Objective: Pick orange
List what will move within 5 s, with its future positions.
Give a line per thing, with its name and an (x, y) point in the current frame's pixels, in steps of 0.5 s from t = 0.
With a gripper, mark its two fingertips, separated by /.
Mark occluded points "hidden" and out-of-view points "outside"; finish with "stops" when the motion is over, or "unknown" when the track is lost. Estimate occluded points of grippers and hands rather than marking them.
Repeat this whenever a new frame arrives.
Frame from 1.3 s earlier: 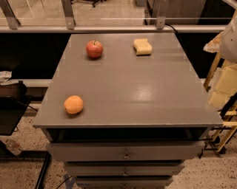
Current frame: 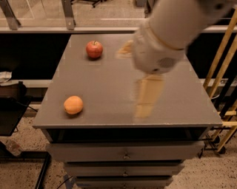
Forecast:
robot gripper with yellow fingers: (117, 56)/(141, 120) (92, 61)/(120, 124) (78, 62)/(108, 121) (72, 67)/(102, 116) (68, 72)/(97, 116) (62, 75)/(92, 117) (58, 78)/(88, 118) (58, 79)/(88, 119) (59, 81)/(89, 121) (62, 89)/(84, 118) (67, 97)/(77, 113)

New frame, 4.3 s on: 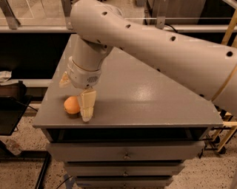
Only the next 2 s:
orange: (74, 105) (73, 104) (75, 97) (78, 88) (78, 85)
robot gripper with yellow fingers: (61, 86)/(86, 120) (65, 95)/(80, 115) (69, 90)/(80, 106) (72, 81)/(83, 98) (71, 77)/(83, 94)

